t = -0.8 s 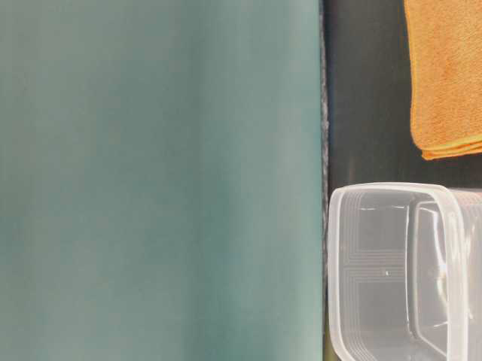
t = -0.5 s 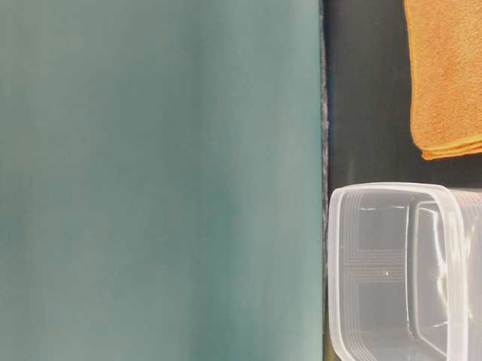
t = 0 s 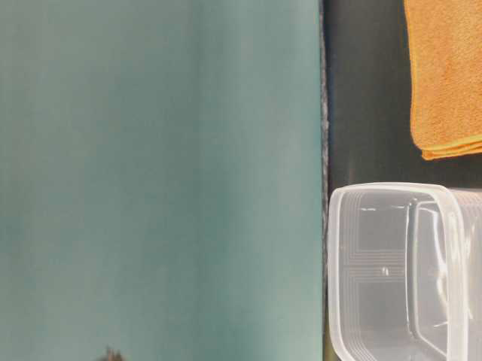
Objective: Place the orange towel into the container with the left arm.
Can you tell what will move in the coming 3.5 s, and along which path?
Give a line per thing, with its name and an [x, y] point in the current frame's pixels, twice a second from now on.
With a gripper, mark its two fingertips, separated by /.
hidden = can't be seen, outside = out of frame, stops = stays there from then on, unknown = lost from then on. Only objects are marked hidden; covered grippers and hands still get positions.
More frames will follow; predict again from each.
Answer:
orange towel: [449, 77] [449, 77] [449, 77] [449, 76] [421, 71] [375, 101] [352, 178] [330, 254]
black robot gripper: [109, 348]/[118, 352] [208, 182]/[208, 177] [351, 70]/[347, 60] [473, 47]/[471, 34] [424, 46]/[423, 34] [344, 86]/[342, 78] [325, 185]/[323, 175] [305, 283]/[303, 272]

